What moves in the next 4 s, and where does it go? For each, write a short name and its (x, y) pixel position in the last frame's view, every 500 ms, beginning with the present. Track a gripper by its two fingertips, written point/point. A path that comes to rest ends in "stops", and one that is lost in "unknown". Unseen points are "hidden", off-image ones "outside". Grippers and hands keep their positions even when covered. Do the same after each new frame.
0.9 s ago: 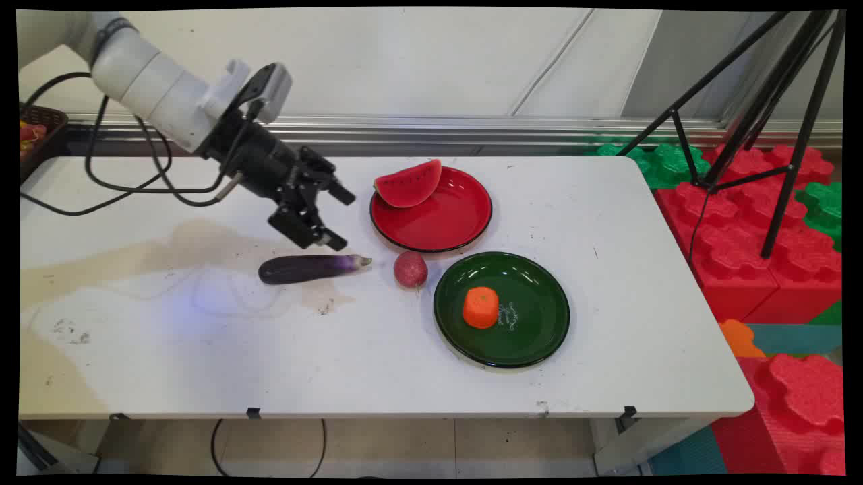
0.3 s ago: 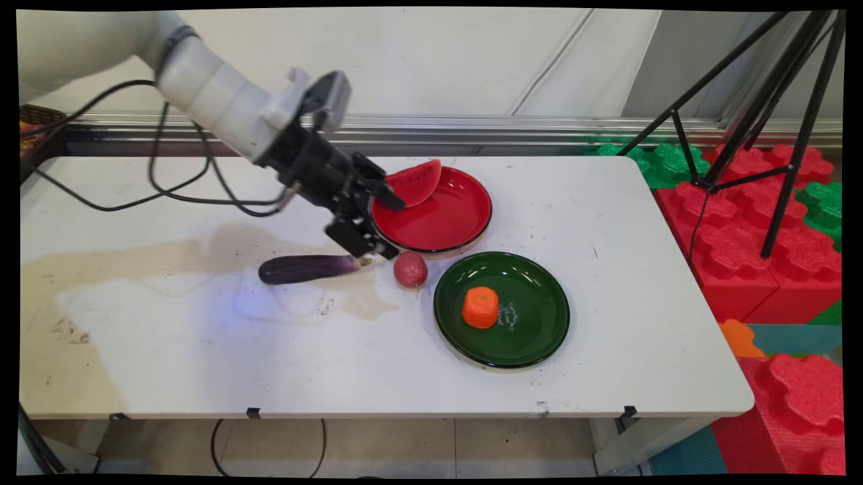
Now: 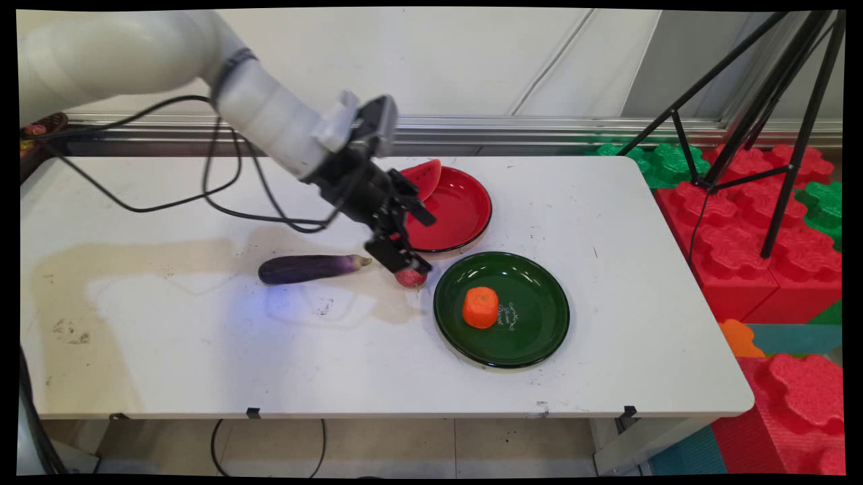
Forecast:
orange toy pepper: (480, 307) (480, 307) (480, 307) (480, 307) (481, 304) (482, 300) (483, 296) (447, 287) (411, 278)
black robot gripper: (427, 269)/(431, 222) (451, 291)/(458, 245) (462, 314)/(471, 268) (466, 322)/(476, 277) (469, 319)/(478, 279) (473, 315)/(480, 279) (476, 310)/(481, 279) (440, 302)/(445, 270) (403, 294)/(408, 261)

